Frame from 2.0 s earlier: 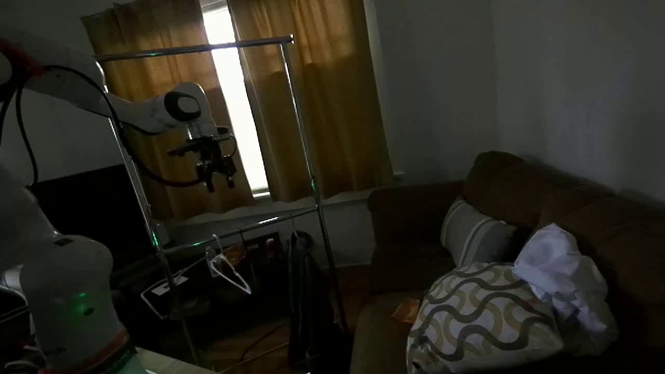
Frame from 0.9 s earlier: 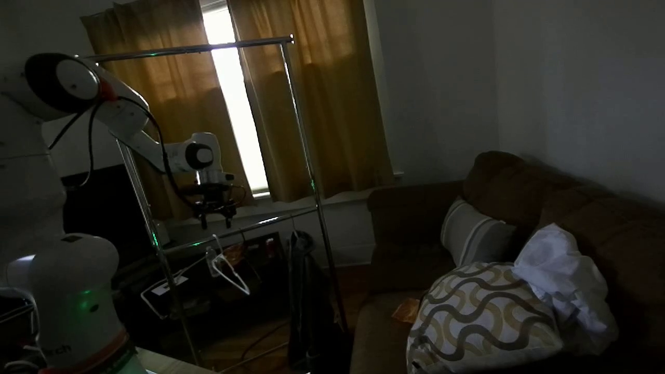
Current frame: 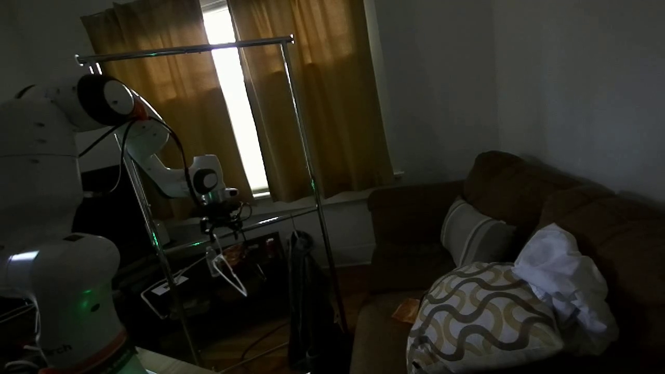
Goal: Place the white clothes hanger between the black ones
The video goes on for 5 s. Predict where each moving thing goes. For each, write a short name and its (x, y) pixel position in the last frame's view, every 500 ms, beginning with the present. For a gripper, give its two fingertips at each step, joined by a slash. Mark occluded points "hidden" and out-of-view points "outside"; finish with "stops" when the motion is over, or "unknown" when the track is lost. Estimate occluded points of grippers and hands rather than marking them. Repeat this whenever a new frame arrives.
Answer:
gripper: (237, 238)/(215, 241) (230, 244)/(208, 246) (234, 247)/(212, 252) (231, 252)/(209, 256) (231, 254)/(210, 257) (230, 253)/(209, 257) (228, 256)/(212, 259) (222, 260)/(218, 261) (222, 258)/(221, 258) (224, 256)/(222, 256) (221, 260)/(219, 261)

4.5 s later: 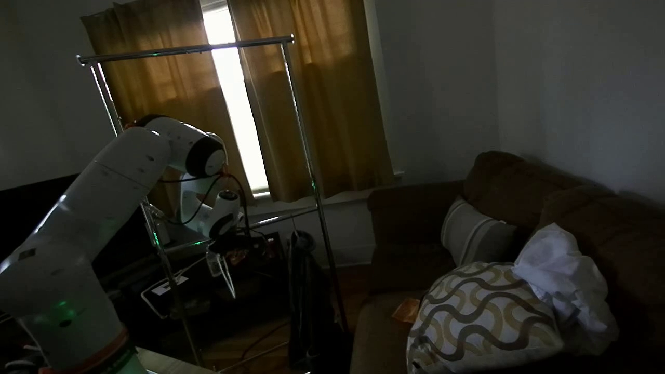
white clothes hanger: (226, 270) (228, 265) (230, 261) (232, 256) (235, 250) (243, 242) (249, 233) (257, 232) (265, 231) (266, 234) (268, 238)
gripper: (224, 256)/(223, 256) (221, 260)/(219, 261) (228, 253)/(226, 253) (233, 250)/(231, 250) (235, 245)/(233, 246) (243, 239)/(241, 239) (250, 227)/(248, 228) (255, 224)/(253, 225) (264, 228)/(262, 229) stops

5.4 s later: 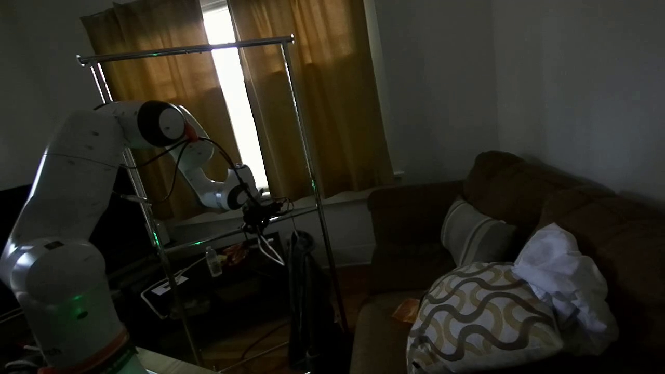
white clothes hanger: (268, 243) (267, 246) (265, 251) (263, 255) (259, 258) (253, 260) (249, 261) (254, 259) stops
gripper: (262, 236)/(261, 237) (261, 239)/(259, 240) (260, 243)/(259, 243) (258, 247)/(257, 248) (254, 250)/(253, 250) (248, 251)/(246, 251) (246, 251)/(244, 252) (253, 249)/(251, 250) (259, 248)/(253, 250) (267, 241)/(249, 246) (261, 233)/(240, 240)

